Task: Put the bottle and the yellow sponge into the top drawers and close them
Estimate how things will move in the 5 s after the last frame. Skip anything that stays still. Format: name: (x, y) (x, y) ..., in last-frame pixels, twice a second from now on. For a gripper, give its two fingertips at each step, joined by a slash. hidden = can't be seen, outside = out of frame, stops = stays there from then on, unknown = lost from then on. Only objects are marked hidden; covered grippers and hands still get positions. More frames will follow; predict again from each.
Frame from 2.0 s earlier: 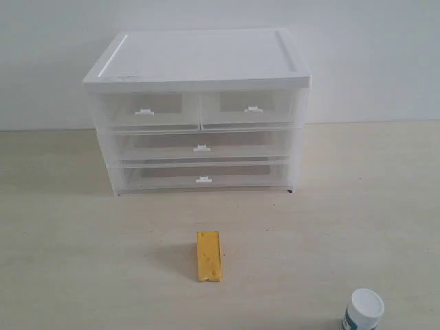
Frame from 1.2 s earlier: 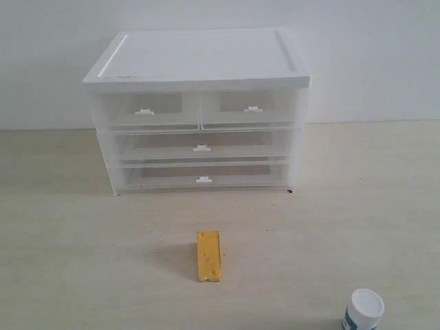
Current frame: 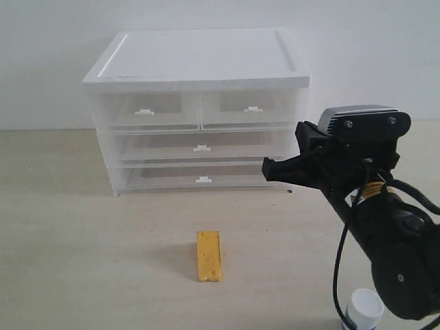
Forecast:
robot's right gripper: (302, 127)/(302, 127) (281, 122)/(281, 122) (264, 121)/(264, 121) (235, 118)/(280, 115) (235, 119)/(283, 115) (232, 124)/(278, 122) (241, 114)/(286, 113) (240, 111)/(285, 109) (234, 110)/(280, 107) (236, 110)/(280, 105) (248, 108)/(266, 107)

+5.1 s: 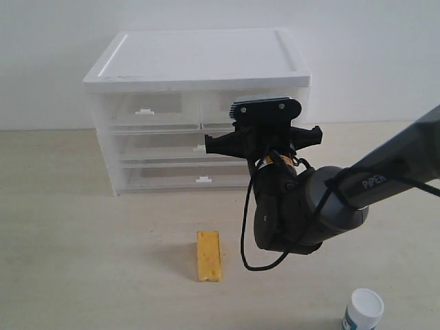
small clear plastic drawer: (249, 106) (253, 113) (256, 126) (258, 129) (260, 132) stops
robot's right gripper: (247, 108)/(266, 107) (252, 117)/(271, 115) (247, 136)/(268, 135) (252, 148)/(275, 146) (218, 188)/(265, 175) (230, 206)/(231, 205) (238, 243)/(238, 243) (341, 256)/(345, 249) (349, 310)/(373, 263) outside/(373, 286) outside/(370, 294)

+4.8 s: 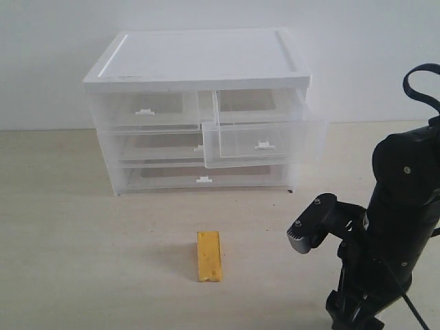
white bottle with teal label: hidden hidden (357, 294) (335, 232) (297, 142) (288, 81) (268, 93) (253, 103) (251, 113) (268, 134) (268, 134)
robot's right gripper: outside/(371, 294) (351, 326)/(365, 303) (359, 318)/(370, 294) (332, 241)/(340, 215) (289, 137)/(300, 116) (279, 80)/(295, 73) (259, 86)/(274, 83) (249, 109)/(257, 97) (245, 117)/(252, 95) (248, 99)/(261, 71) (268, 61)/(287, 53)

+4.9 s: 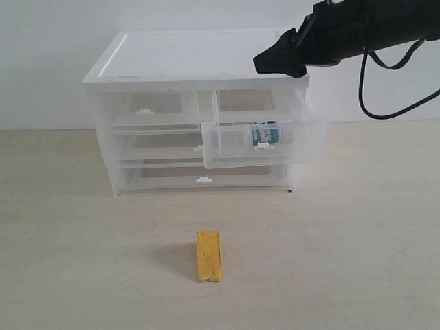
robot's right gripper: (259, 63)/(283, 49) (306, 57)/(306, 57) (370, 137)/(370, 137) (383, 40)/(383, 40) (375, 86)/(375, 86) (313, 117)/(313, 117) (302, 124)/(302, 124) (269, 97)/(269, 97) (252, 128)/(253, 101) (240, 146)/(240, 119) (239, 146)/(239, 118)

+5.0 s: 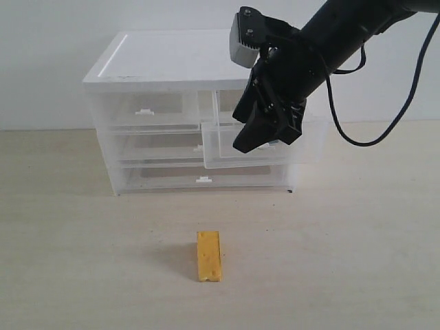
white bottle with teal label: (268, 134) (268, 134) (267, 132) (262, 122) (263, 114) (262, 113) (261, 108) (260, 104) stops
small clear plastic drawer: (261, 133) (260, 133) (259, 131) (254, 123) (254, 116) (253, 115) (251, 111) (250, 107) stops
robot's right gripper: (239, 146)/(239, 118) (239, 140)/(239, 121) (238, 134)/(238, 131) (234, 118)/(234, 116) (238, 118)/(242, 89) (231, 79)/(250, 54) (245, 111)/(245, 111) (267, 109)/(267, 109) (265, 103)/(265, 103) (314, 135)/(314, 135) outside

